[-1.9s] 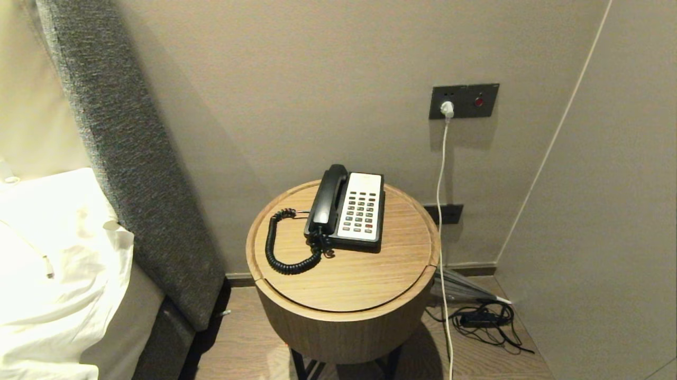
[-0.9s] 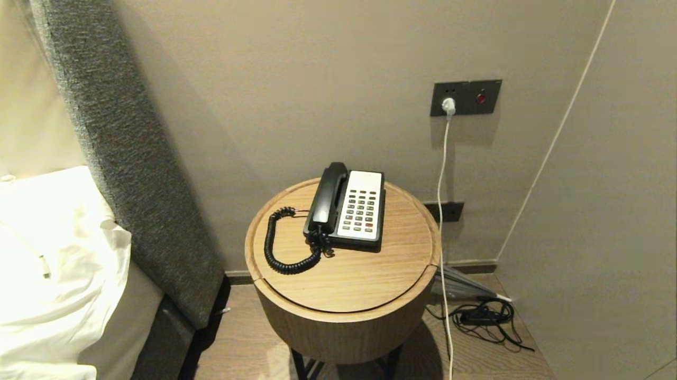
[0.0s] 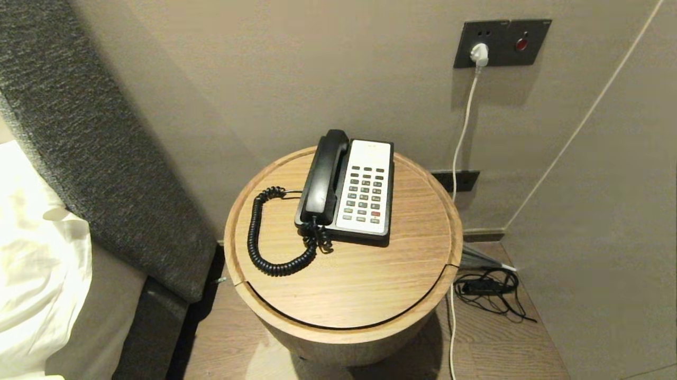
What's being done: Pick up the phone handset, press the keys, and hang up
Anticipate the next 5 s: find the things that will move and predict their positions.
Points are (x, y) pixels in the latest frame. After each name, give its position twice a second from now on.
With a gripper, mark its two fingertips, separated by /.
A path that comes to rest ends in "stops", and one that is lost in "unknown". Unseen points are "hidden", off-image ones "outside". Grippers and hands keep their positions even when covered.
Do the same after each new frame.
robot's left gripper: outside outside outside outside (99, 77)/(102, 77) (286, 122)/(288, 122) (297, 146)/(336, 153) (303, 157)/(357, 168) (290, 157)/(348, 169) (304, 164)/(335, 170) (304, 158)/(328, 162)

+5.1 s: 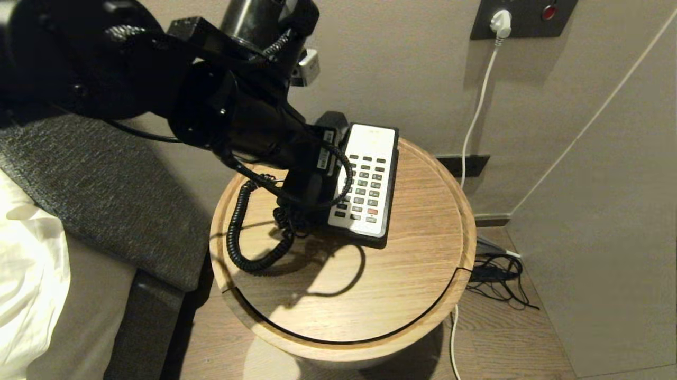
black phone handset: (315, 166) (263, 121) hidden hidden hidden hidden hidden hidden (26, 4) (34, 9) (39, 15)
robot's left gripper: (303, 155)/(328, 159) (268, 113)/(299, 108) (58, 38)/outside outside outside outside outside outside outside outside outside
robot's right gripper: outside outside outside outside outside outside outside outside (473, 158)/(474, 158) (407, 172)/(409, 172) (373, 187)/(375, 187)

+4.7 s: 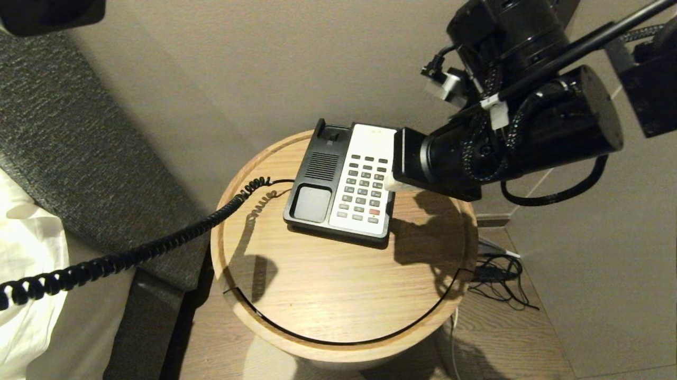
black phone handset: (40, 13) (37, 17) (34, 22) (32, 28) (32, 31) (32, 34) (32, 39) (32, 45) (32, 50) stops
robot's right gripper: (388, 184)/(389, 184) (365, 184)/(367, 184) (362, 190)/(363, 190) (370, 186)/(371, 186) (367, 182)/(368, 182) (369, 188)/(371, 188) (367, 193)/(368, 194) (368, 199)/(369, 199) (366, 198)/(368, 198) (369, 194)/(370, 195) (376, 191)/(378, 191)

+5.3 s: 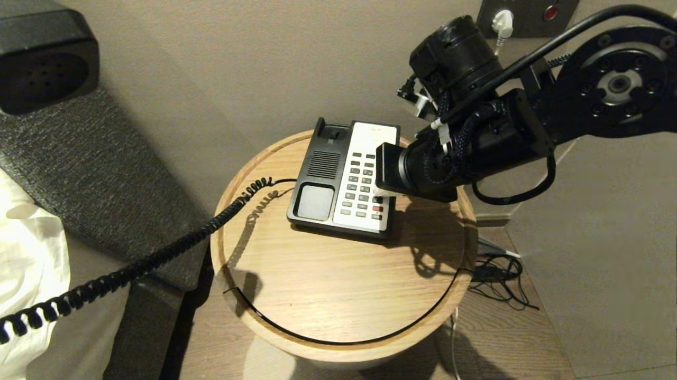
black phone handset: (30, 54) (34, 64) (32, 64) (31, 68) (29, 69) (29, 71) (29, 81) (27, 90) (27, 92) stops
robot's right gripper: (379, 191)/(380, 191) (380, 200)/(382, 200) (380, 197)/(382, 197) (377, 197)/(378, 197) (376, 202)/(378, 202) (377, 207)/(379, 207) (376, 201)/(377, 201) (373, 208)/(374, 208) (369, 213)/(371, 213) (372, 213)/(374, 213) (375, 221)/(376, 221)

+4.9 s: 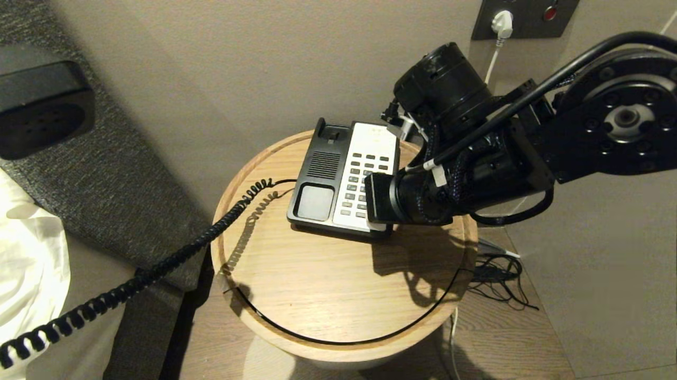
black phone handset: (27, 96) (27, 100) (29, 114) (51, 147) (185, 141) (278, 141) (309, 147) (318, 150) (324, 160) stops
robot's left gripper: outside outside outside outside (192, 140)/(220, 133) (275, 134)/(303, 133) (297, 133)/(322, 133) (308, 136)/(332, 136) (314, 142)/(339, 143) (314, 163)/(339, 166) (315, 155)/(339, 156)
robot's right gripper: (374, 220)/(376, 220) (380, 212)/(381, 212) (388, 205)/(389, 205) (476, 166)/(478, 167) outside outside outside outside outside outside outside

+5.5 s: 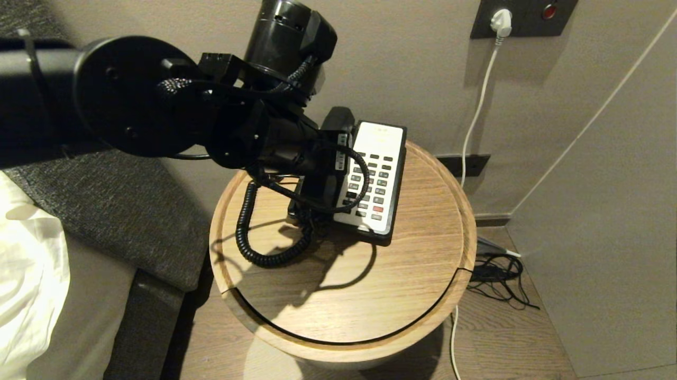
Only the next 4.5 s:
robot's left gripper: (314, 157)/(338, 158) (311, 163)/(334, 165) (304, 158)/(344, 160) (282, 148)/(330, 149) (213, 164)/(216, 165) (110, 181)/(112, 181) (58, 200)/(61, 200) (33, 207)/(36, 207) (25, 215)/(27, 215) (24, 221)/(27, 221)
robot's right gripper: outside outside outside outside outside (558, 190)/(560, 191) (395, 192)/(396, 193) (370, 215)/(372, 215) (374, 212)/(375, 212) (377, 208)/(378, 208)

